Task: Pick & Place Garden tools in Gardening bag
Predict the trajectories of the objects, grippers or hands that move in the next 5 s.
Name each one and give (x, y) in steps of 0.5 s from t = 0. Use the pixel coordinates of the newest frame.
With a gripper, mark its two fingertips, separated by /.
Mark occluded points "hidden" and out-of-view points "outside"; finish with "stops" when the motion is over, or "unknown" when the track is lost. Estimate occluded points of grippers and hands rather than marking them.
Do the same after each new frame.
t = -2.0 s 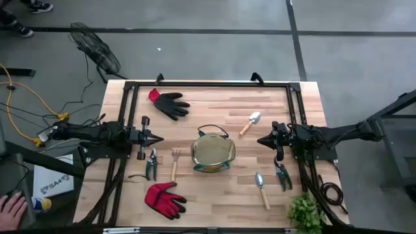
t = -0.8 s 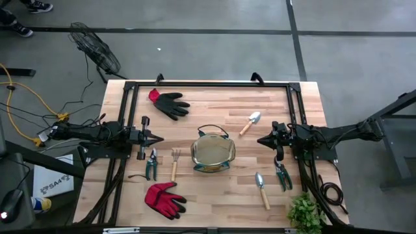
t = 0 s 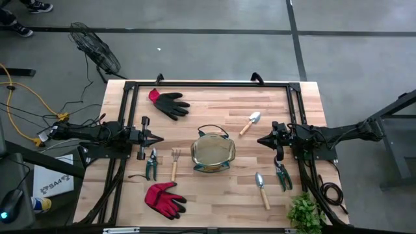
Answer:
robot's right gripper: (257, 141)/(257, 141) (257, 141)/(257, 141) (257, 141)/(257, 141) (257, 143)/(257, 143) (258, 149)/(258, 149) (261, 155)/(261, 155) (265, 155)/(265, 155) (269, 174)/(269, 174) (268, 182)/(273, 181) (262, 185)/(269, 184) (260, 192)/(266, 192)

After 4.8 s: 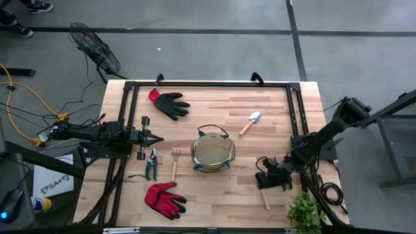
robot's right gripper: (259, 190)/(265, 189) (259, 196)/(265, 195) (262, 192)/(271, 191) (262, 195)/(271, 193) (258, 187)/(267, 186) (254, 177)/(262, 176) (255, 179)/(263, 177) (257, 180)/(265, 177) (258, 179)/(266, 177) (257, 179)/(265, 177) (258, 180)/(263, 179)

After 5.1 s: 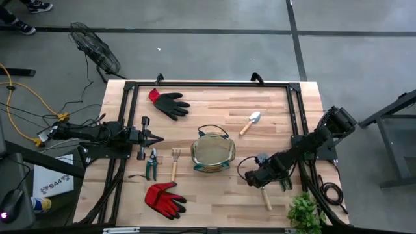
narrow trowel with wooden handle: (264, 191) (259, 193) (253, 194) (247, 193) (246, 190) (248, 186) (244, 177) (246, 165) (246, 157) (243, 149) (241, 146)
robot's right gripper: (258, 181)/(262, 180) (257, 182)/(259, 181) (251, 181)/(251, 181) (245, 181)/(245, 181) (245, 177)/(245, 177) (248, 173)/(248, 173) (248, 166)/(248, 166) (251, 159)/(251, 159) (254, 151)/(254, 151) (250, 142)/(251, 142) (248, 137)/(248, 137)

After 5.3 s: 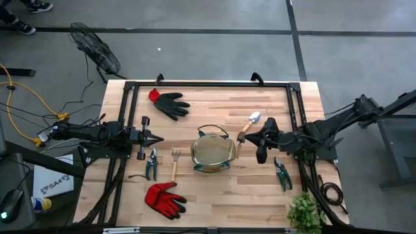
narrow trowel with wooden handle: (240, 144) (237, 143) (234, 143) (231, 143) (231, 140) (231, 140) (232, 138) (233, 138) (233, 138) (232, 140) (231, 142)
robot's right gripper: (245, 137)/(245, 137) (238, 135)/(239, 135) (237, 133)/(237, 133) (233, 132)/(233, 132) (234, 130)/(234, 130) (235, 133)/(235, 132) (237, 129)/(237, 129) (237, 131)/(237, 131) (237, 130)/(237, 130) (235, 131)/(235, 131) (233, 135)/(233, 135)

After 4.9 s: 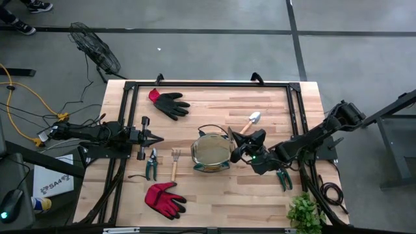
narrow trowel with wooden handle: (231, 141) (231, 148) (232, 154) (232, 157) stops
robot's right gripper: (233, 134)/(233, 134) (233, 142)/(234, 142) (234, 149)/(234, 149) (236, 155)/(236, 155) (237, 162)/(237, 162) (242, 159)/(242, 158) (245, 148)/(245, 148) (251, 137)/(251, 137) (257, 132)/(258, 131) (249, 125)/(256, 127) (244, 119)/(252, 122)

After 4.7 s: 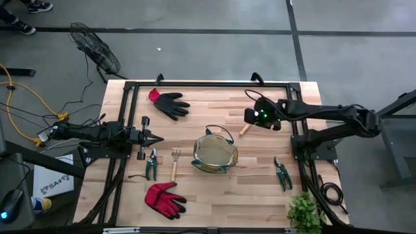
wide trowel with wooden handle: (250, 123) (250, 123) (250, 123) (250, 123) (250, 123) (250, 123) (251, 124) (251, 123) (252, 121) (253, 124) (252, 145)
robot's right gripper: (246, 122)/(254, 125) (245, 119)/(253, 123) (248, 117)/(255, 122) (253, 116)/(260, 122) (248, 119)/(255, 125) (247, 120)/(253, 125) (250, 122)/(252, 124) (249, 122)/(251, 123) (250, 114)/(252, 114) (250, 128)/(252, 128) (252, 148)/(253, 146)

